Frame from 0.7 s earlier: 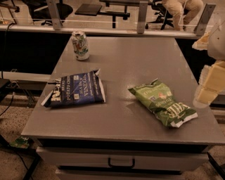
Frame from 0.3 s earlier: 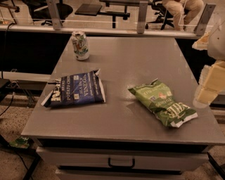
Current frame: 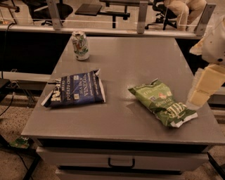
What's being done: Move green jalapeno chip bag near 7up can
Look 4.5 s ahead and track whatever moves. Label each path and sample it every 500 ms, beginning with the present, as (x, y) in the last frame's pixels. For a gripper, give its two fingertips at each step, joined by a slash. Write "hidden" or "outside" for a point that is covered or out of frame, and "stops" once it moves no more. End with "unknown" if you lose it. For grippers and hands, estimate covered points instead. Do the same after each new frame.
green jalapeno chip bag: (163, 103) (163, 103) (163, 103) (162, 102) (159, 97) (155, 90) (145, 76) (133, 64) (123, 57) (115, 52)
robot gripper: (192, 107)/(194, 86) (179, 113)/(182, 94) (171, 120)/(174, 100) (166, 122)/(170, 104) (164, 113)/(167, 103) (160, 102)/(163, 98) (151, 87)/(153, 83) (141, 73)/(142, 69) (131, 65)/(131, 61) (122, 59)/(122, 56)

